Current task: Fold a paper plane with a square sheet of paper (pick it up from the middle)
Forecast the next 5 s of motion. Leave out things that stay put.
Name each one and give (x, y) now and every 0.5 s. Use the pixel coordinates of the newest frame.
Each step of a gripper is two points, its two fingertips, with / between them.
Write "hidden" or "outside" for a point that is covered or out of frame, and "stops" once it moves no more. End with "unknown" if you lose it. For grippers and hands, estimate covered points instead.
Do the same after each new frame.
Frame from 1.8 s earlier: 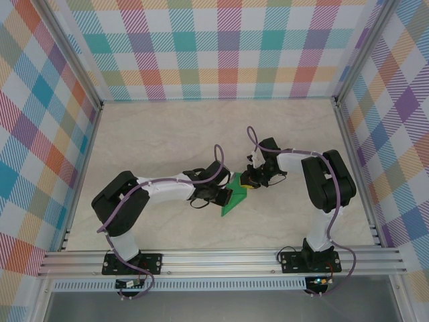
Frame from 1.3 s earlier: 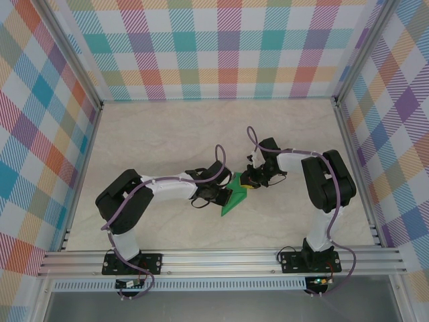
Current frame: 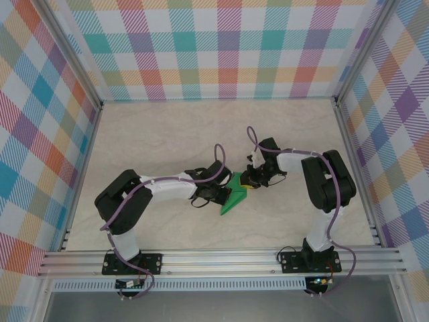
robot's right gripper: (240, 186)/(241, 186) (240, 186)/(241, 186) (240, 186)/(241, 186) (240, 186)/(241, 186) (240, 185)/(241, 186) (240, 185)/(241, 186) (239, 185)/(242, 186) (239, 185)/(242, 186) (244, 182)/(246, 183) (232, 193)/(234, 193) (235, 198)/(237, 199)

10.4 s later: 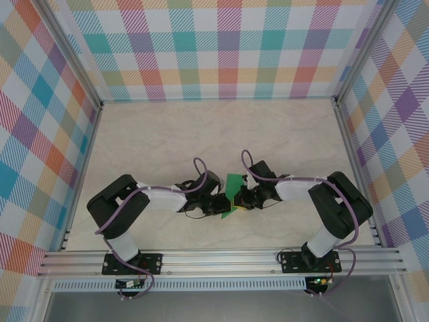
robot's left gripper: (228, 210)/(230, 209) (227, 211)/(229, 210) (225, 207)/(227, 207) (229, 212)/(230, 212) (225, 214)/(227, 213) (230, 211)/(232, 210) (227, 215)/(228, 215) (225, 215)/(226, 215) (219, 213)/(221, 212) (227, 211)/(229, 211) (225, 212)/(227, 212)

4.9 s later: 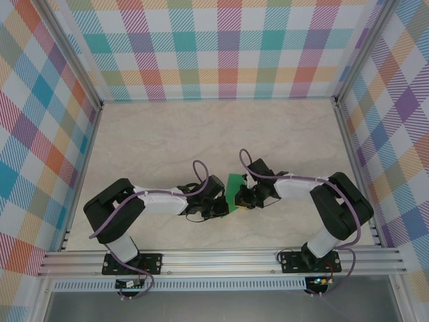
robot's left gripper: (225, 213)/(227, 212) (226, 212)/(227, 212) (226, 212)/(227, 212) (226, 212)/(227, 212) (226, 212)/(227, 212) (226, 212)/(227, 212) (226, 212)/(227, 212) (225, 212)/(227, 212) (229, 207)/(232, 207) (223, 214)/(226, 214) (214, 214)/(217, 213)
robot's right gripper: (235, 204)/(237, 205) (231, 205)/(233, 206) (233, 204)/(235, 205) (242, 194)/(244, 195) (242, 187)/(244, 188) (242, 197)/(244, 198) (240, 191)/(243, 192) (236, 202)/(237, 203) stops

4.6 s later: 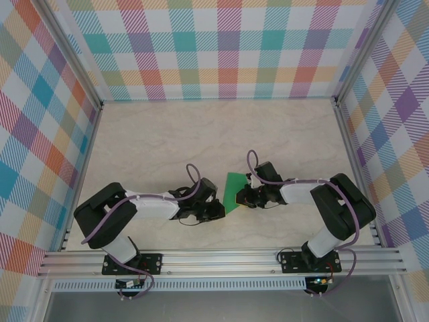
robot's left gripper: (221, 215)/(224, 215) (215, 209)/(218, 208) (221, 200)/(224, 199) (225, 198)/(227, 198) (229, 197)/(231, 197) (227, 198)/(229, 198) (225, 200)/(227, 200) (225, 200)/(227, 200) (225, 199)/(229, 199) (228, 201)/(237, 203) (228, 204)/(239, 208)
robot's right gripper: (236, 202)/(237, 202) (237, 201)/(240, 202) (249, 193)/(257, 196) (244, 197)/(252, 202) (241, 197)/(248, 201) (239, 193)/(246, 198) (241, 190)/(249, 195) (241, 191)/(248, 197) (239, 193)/(243, 196) stops

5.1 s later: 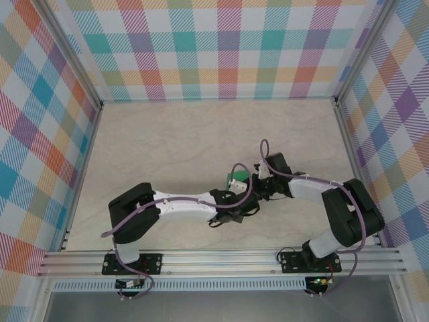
robot's left gripper: (228, 205)/(238, 209) (227, 205)/(235, 208) (227, 205)/(232, 207) (226, 205)/(232, 207) (226, 207)/(228, 208) (223, 209)/(223, 209) (221, 207)/(222, 207) (225, 208)/(226, 208) (224, 208)/(225, 208) (225, 208)/(226, 208) (224, 208)/(229, 209)
robot's right gripper: (238, 191)/(241, 193) (238, 191)/(241, 194) (239, 192)/(242, 194) (239, 192)/(241, 193) (239, 191)/(241, 193) (242, 188)/(247, 191) (240, 186)/(245, 189) (230, 196)/(234, 198) (226, 192)/(229, 194) (227, 191)/(231, 192) (229, 192)/(233, 194)

